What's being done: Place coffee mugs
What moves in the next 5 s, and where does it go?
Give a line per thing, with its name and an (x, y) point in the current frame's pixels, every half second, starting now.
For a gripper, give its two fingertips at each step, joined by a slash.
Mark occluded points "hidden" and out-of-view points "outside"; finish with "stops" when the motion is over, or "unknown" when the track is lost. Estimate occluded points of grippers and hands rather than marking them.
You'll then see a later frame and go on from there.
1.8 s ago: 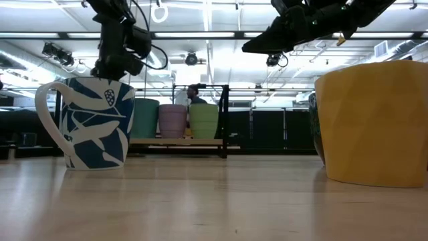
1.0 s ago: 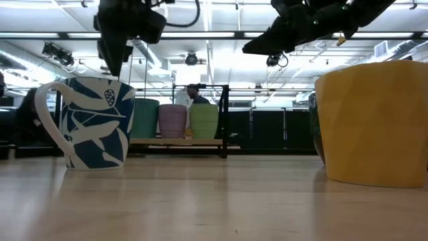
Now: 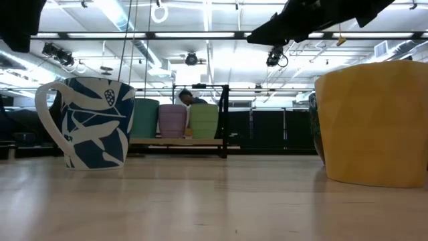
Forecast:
blue and white floral mug: (94, 123) (94, 123) (92, 123) (89, 124) (87, 124) (87, 124) (87, 124) (89, 124) (93, 124) (98, 124) (118, 125)
robot's left gripper: (26, 52)/(33, 37) (41, 86)/(50, 77) (42, 96)/(49, 93) (38, 94)/(45, 96) (37, 60)/(47, 56) (128, 72)/(141, 68) (121, 87)/(132, 86) (117, 99)/(123, 99) (97, 98)/(97, 98) (79, 96)/(78, 96) (99, 97)/(97, 97)
robot's right gripper: (252, 35)/(248, 40) (252, 34)/(247, 39) (254, 33)/(248, 38) (254, 33)/(248, 38) (253, 30)/(247, 36) (253, 30)/(247, 35) (255, 34)/(249, 39) (254, 31)/(249, 36) (255, 32)/(249, 37) (264, 30)/(255, 37) (266, 30)/(257, 37)

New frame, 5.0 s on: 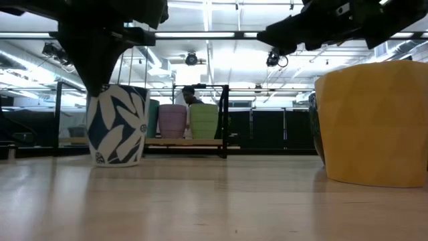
blue and white floral mug: (118, 125) (121, 109) (116, 123) (106, 127) (116, 126) (114, 127) (112, 128) (97, 124) (80, 119) (69, 113) (83, 105)
robot's left gripper: (99, 97)/(97, 97) (103, 83)/(103, 83) (99, 101)/(98, 101) (94, 104)/(94, 104) (109, 104)/(109, 104) (118, 94)/(116, 91) (119, 98)/(122, 96) (118, 108)/(120, 107) (96, 111)/(96, 111) (51, 92)/(50, 92) (63, 79)/(63, 79)
robot's right gripper: (266, 30)/(257, 37) (266, 33)/(257, 39) (261, 39)/(253, 44) (260, 44)/(252, 49) (260, 44)/(252, 49) (260, 44)/(252, 49) (260, 43)/(253, 49) stops

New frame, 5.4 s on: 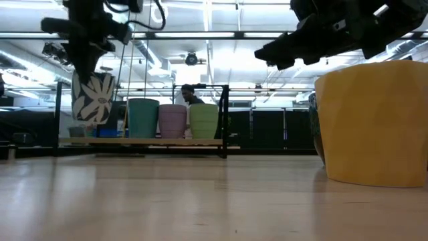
blue and white floral mug: (93, 98) (99, 105) (106, 107) (106, 116) (109, 115) (111, 118) stops
robot's left gripper: (87, 83)/(87, 83) (98, 92)/(98, 92) (104, 96)/(104, 96) (105, 108)/(105, 108) (106, 107)/(106, 107) (112, 105)/(112, 105) (110, 109)/(110, 109) (112, 109)/(112, 109) (114, 109)/(113, 109) (116, 102)/(116, 102) (135, 77)/(134, 76)
robot's right gripper: (263, 50)/(255, 55) (252, 52)/(248, 55) (250, 56)/(246, 58) (251, 57)/(246, 59) (251, 58)/(246, 60) (251, 56)/(246, 58) (251, 56)/(246, 58) (251, 56)/(246, 58) (251, 56)/(246, 58) (251, 56)/(246, 58) (248, 69)/(246, 71)

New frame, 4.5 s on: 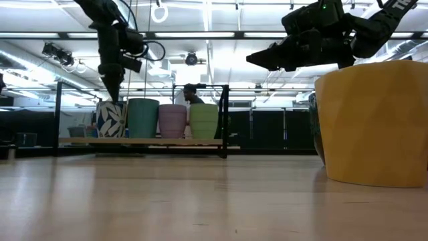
green and brown glazed mug: (340, 127) (340, 127) (340, 127) (340, 127) (340, 127) (340, 127) (331, 127) (313, 127) (306, 127) (305, 127) (303, 127)
robot's left gripper: (116, 102)/(116, 102) (135, 77)/(134, 76) (162, 78)/(161, 75) (179, 79)/(177, 75) (185, 80)/(184, 76) (180, 78)/(180, 73) (198, 67)/(199, 62) (190, 74)/(190, 70) (196, 68)/(195, 64) stops
robot's right gripper: (251, 56)/(246, 58) (248, 69)/(246, 71) (251, 75)/(248, 76) (270, 69)/(267, 71) (330, 84)/(324, 87) (363, 93)/(353, 96) (375, 111)/(364, 112) (320, 110)/(314, 112) (302, 107)/(297, 107) (329, 117)/(323, 118) (293, 117)/(288, 116)

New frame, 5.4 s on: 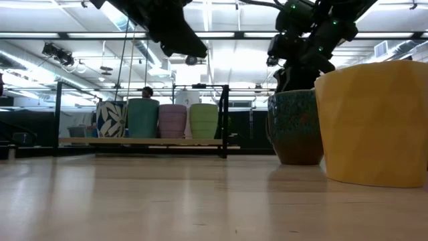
green and brown glazed mug: (298, 127) (298, 127) (298, 127) (297, 127) (297, 127) (297, 127) (298, 127) (302, 127) (302, 126) (300, 126) (282, 125)
robot's left gripper: (207, 56)/(207, 51) (231, 84)/(233, 82) (219, 110)/(220, 108) (222, 109)/(223, 108) (245, 119)/(246, 117) (252, 126)/(254, 123) (259, 126)/(261, 123) (266, 119)/(266, 114) (268, 118)/(269, 116) (267, 121)/(267, 120) (256, 120)/(257, 119)
robot's right gripper: (276, 106)/(271, 106) (283, 103)/(279, 104) (270, 108)/(267, 110) (266, 106)/(263, 108) (285, 80)/(281, 85) (292, 72)/(286, 77) (305, 75)/(298, 81) (313, 72)/(305, 79) (314, 65)/(306, 72) (314, 62)/(306, 69) (315, 52)/(308, 59)

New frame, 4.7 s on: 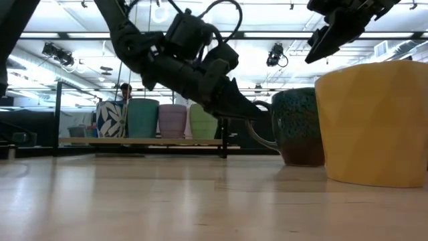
green and brown glazed mug: (299, 126) (271, 124) (244, 123) (220, 122) (210, 122) (201, 99) (174, 97) (153, 96) (156, 96) (172, 90) (189, 84)
robot's left gripper: (263, 118)/(264, 117) (250, 117)/(252, 117) (215, 108)/(217, 106) (190, 97)/(192, 95) (186, 95)/(187, 94) (180, 74)/(182, 74) (156, 73)/(158, 73) (129, 74)/(132, 74) (135, 72)/(137, 71) (160, 68)/(163, 67) (183, 55)/(186, 55)
robot's right gripper: (314, 55)/(306, 62) (314, 53)/(308, 59) (313, 51)/(306, 57) (307, 49)/(301, 53) (306, 48)/(301, 53) (307, 48)/(301, 53) (307, 48)/(302, 54) (304, 47)/(299, 52) (301, 44)/(295, 49) stops

